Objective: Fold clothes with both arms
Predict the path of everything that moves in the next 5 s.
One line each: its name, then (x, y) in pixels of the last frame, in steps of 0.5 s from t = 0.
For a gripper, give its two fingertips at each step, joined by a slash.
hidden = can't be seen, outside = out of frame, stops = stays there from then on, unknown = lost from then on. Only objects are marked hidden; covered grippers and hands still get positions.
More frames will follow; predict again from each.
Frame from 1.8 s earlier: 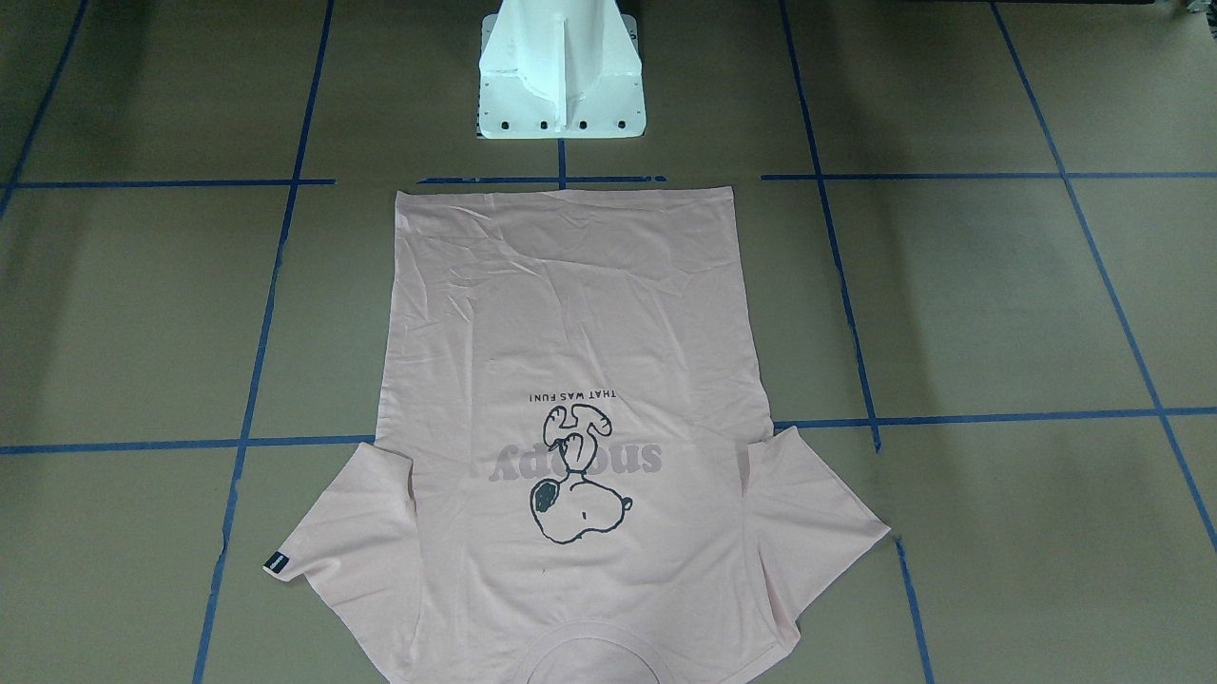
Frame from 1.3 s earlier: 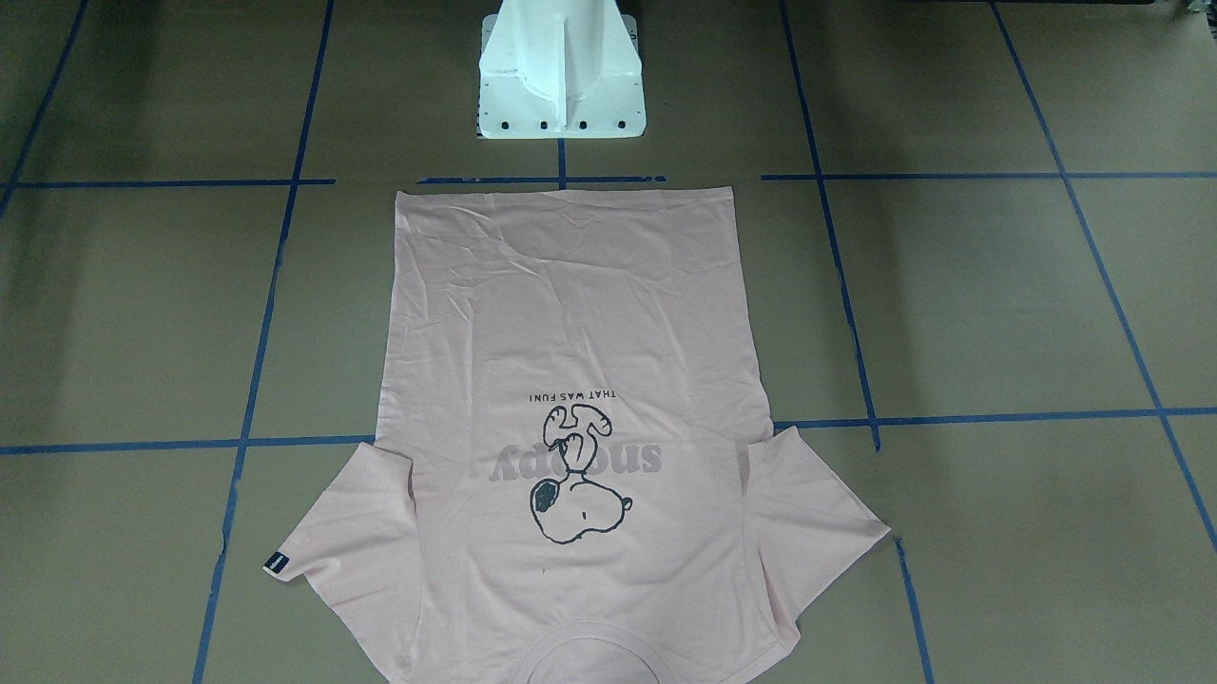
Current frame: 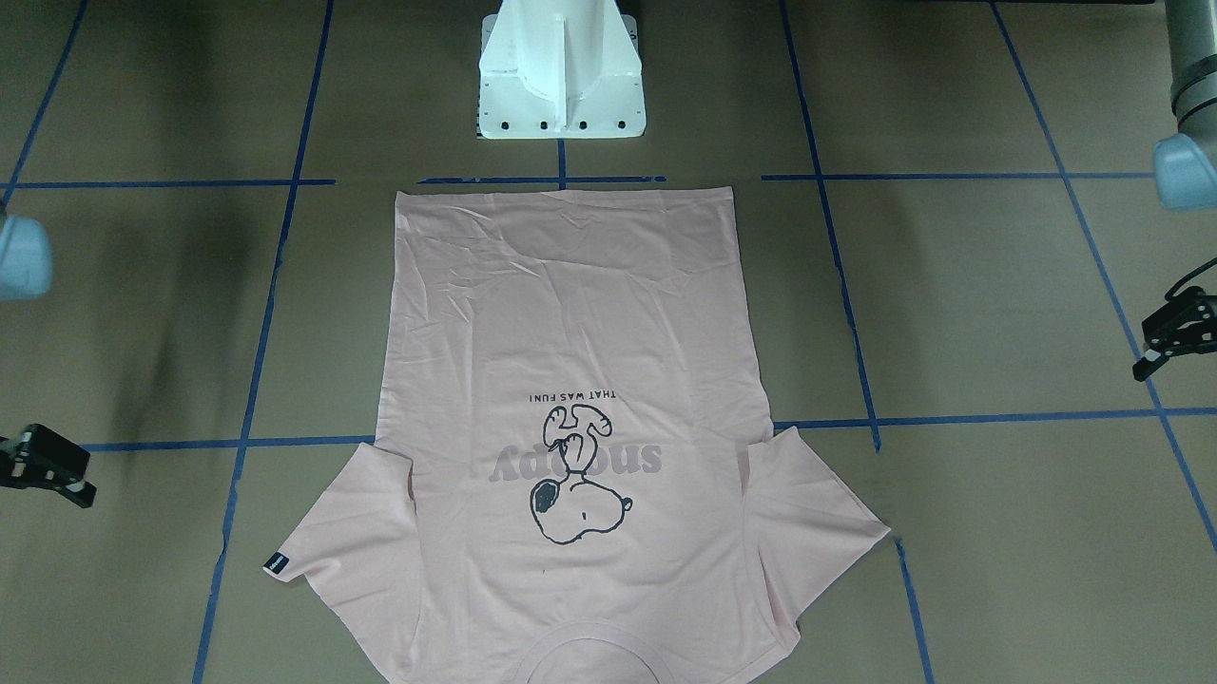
robot's left gripper: outside/(1141, 377) (1191, 436)/(1104, 400) (1189, 439)/(1100, 405) (1191, 436)/(1103, 402) (1193, 435)/(1105, 402) (1194, 434)/(1106, 401) (1199, 434)/(1110, 400) outside/(1129, 400) outside/(1134, 399) outside/(1131, 402) (1121, 449)/(1038, 435)
robot's right gripper: (88, 502)/outside (257, 542)/(174, 566) (315, 546)/(240, 570) (317, 554)/(249, 576) (312, 560)/(262, 576) (306, 569)/(293, 573) (338, 563)/(336, 564) (447, 539)/(445, 540) (497, 568)/(495, 569) (535, 546)/(482, 562) (506, 477)/(425, 481)

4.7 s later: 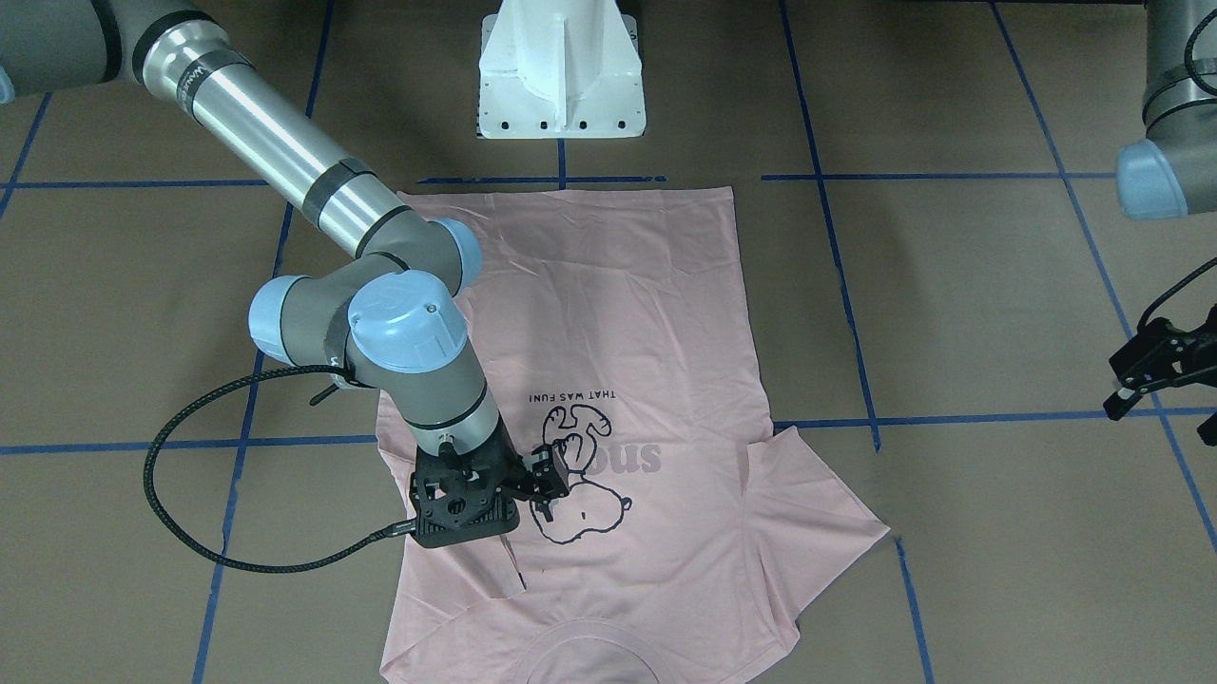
robot's left gripper: (1203, 439)/(1114, 414) (1039, 456)/(962, 451) (942, 500)/(871, 503) (914, 516)/(845, 517) (908, 527)/(841, 529) (904, 532)/(848, 533) (886, 536)/(868, 537) (857, 535)/(856, 535) (774, 518)/(773, 518) (672, 533)/(671, 533) (666, 536)/(652, 538)
robot's right gripper: (546, 522)/(473, 539) (433, 453)/(351, 448) (313, 432)/(222, 440) (267, 410)/(174, 424) stops

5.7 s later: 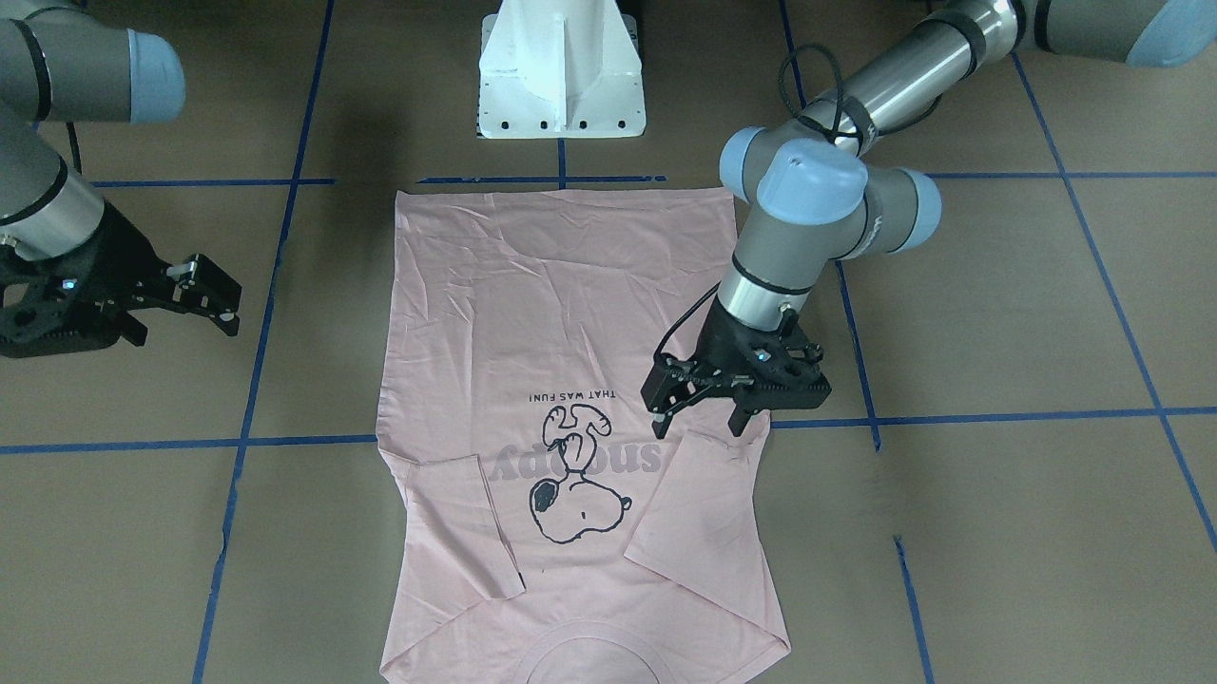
robot's left gripper: (730, 434)/(660, 435) (809, 317)/(737, 307) (822, 299)/(750, 286) (818, 300)/(746, 287) (817, 304)/(746, 293) (816, 304)/(745, 292) (813, 303)/(742, 291) (813, 302)/(741, 289) (813, 303)/(741, 291) (815, 273)/(748, 271) (755, 202)/(700, 213)
robot's right gripper: (235, 329)/(149, 339) (308, 235)/(236, 238) (389, 198)/(326, 200) (417, 192)/(356, 195) (445, 205)/(386, 208) (438, 208)/(379, 210) (428, 212)/(379, 213) (408, 215)/(402, 215) (409, 210)/(408, 210) (413, 198)/(412, 198) (417, 196)/(417, 196)

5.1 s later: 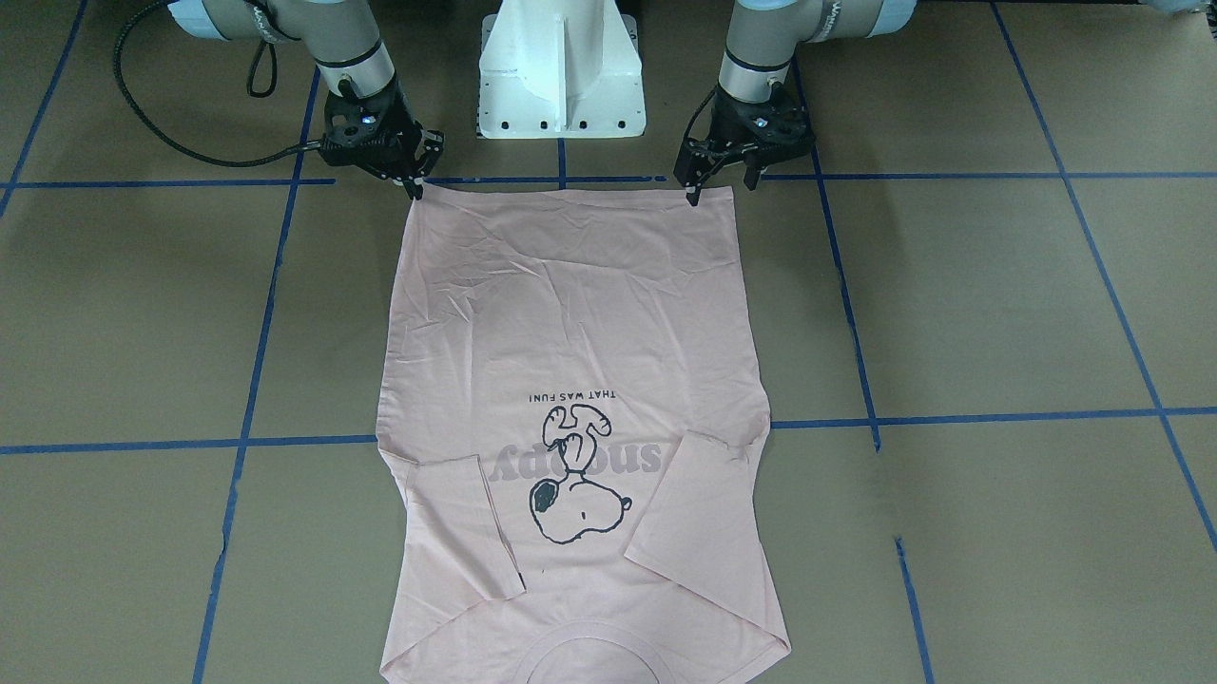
pink Snoopy T-shirt: (576, 448) (576, 448) (576, 448) (576, 447) (576, 445) (571, 424) (562, 386) (559, 308) (561, 319) (564, 359) (567, 389)
robot's left gripper: (746, 191)/(693, 205) (746, 190)/(697, 207) (747, 192)/(700, 209) (739, 199)/(707, 210) (720, 203)/(717, 204) (712, 191)/(711, 192) (697, 133)/(696, 134) (697, 39)/(695, 39) (699, 62)/(697, 62) (744, 180)/(742, 180) (775, 339)/(773, 340)
robot's right gripper: (418, 196)/(418, 196) (420, 197)/(419, 197) (420, 197)/(420, 197) (420, 198)/(420, 198) (420, 198)/(419, 198) (413, 192)/(413, 192) (384, 134)/(383, 134) (381, 60)/(380, 60) (388, 135)/(388, 135) (343, 255)/(343, 255) (374, 385)/(373, 386)

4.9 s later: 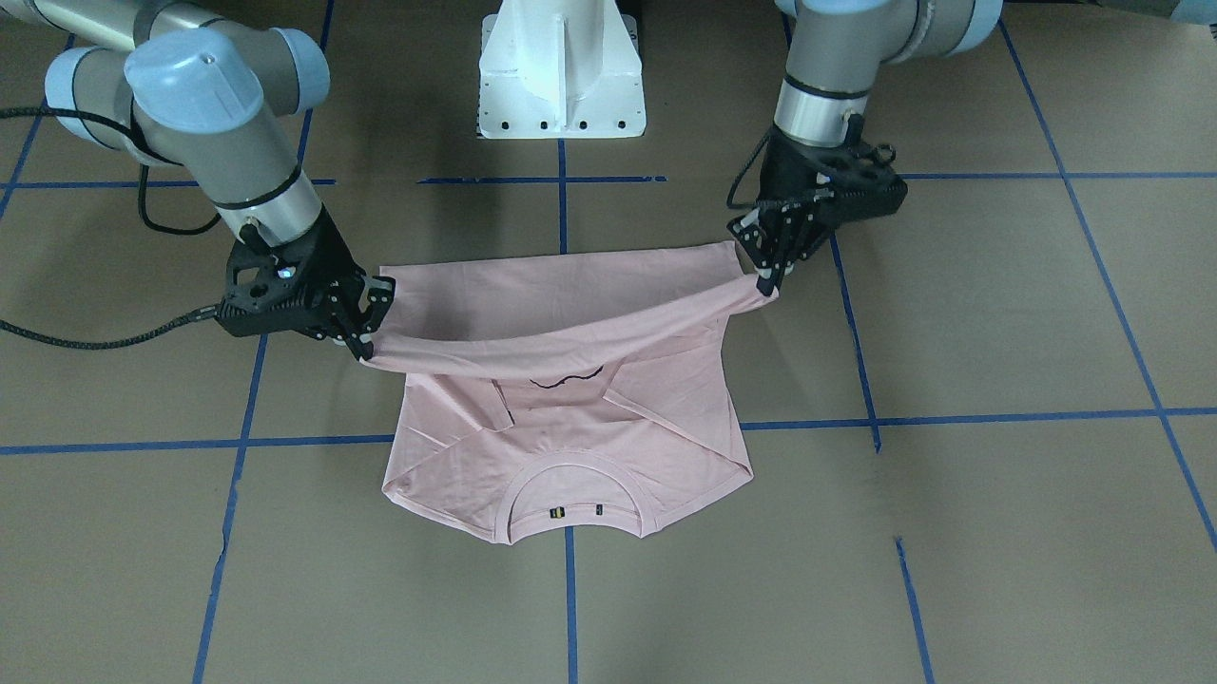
robot's left gripper: (767, 294)/(766, 295) (796, 421)/(794, 422) (793, 449)/(792, 450) (777, 453)/(775, 454) (799, 443)/(753, 457) (794, 420)/(729, 434) (780, 398)/(712, 408) stops
robot's right gripper: (368, 355)/(367, 355) (375, 456)/(375, 456) (387, 486)/(387, 486) (392, 491)/(392, 491) (411, 475)/(361, 481) (415, 370)/(349, 373) (429, 325)/(367, 322) (435, 313)/(374, 310) (431, 310)/(375, 307) (427, 310)/(379, 307) (426, 309)/(387, 306)

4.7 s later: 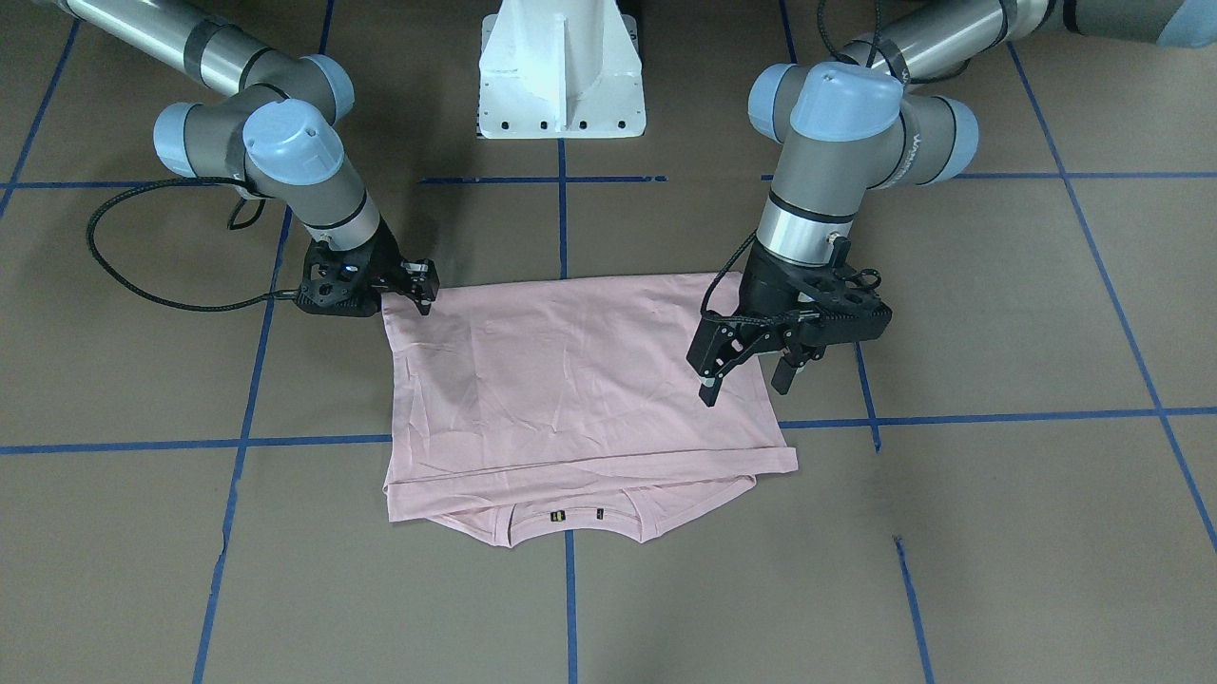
pink Snoopy T-shirt: (578, 403) (578, 403) (578, 403) (561, 381) (528, 339) (494, 296) (475, 272) stops
robot's left gripper: (775, 393)/(708, 403) (776, 394)/(708, 404) (775, 393)/(707, 403) (772, 391)/(704, 401) (762, 382)/(694, 390) (735, 340)/(668, 346) (694, 251)/(635, 266) (683, 225)/(633, 248) (676, 214)/(627, 238) (671, 216)/(630, 237) (651, 230)/(648, 231)
robot's right gripper: (427, 310)/(382, 307) (427, 306)/(390, 304) (416, 301)/(409, 301) (391, 258)/(388, 258) (379, 151)/(377, 150) (381, 111)/(360, 108) (407, 142)/(346, 133) (409, 156)/(346, 154) stops

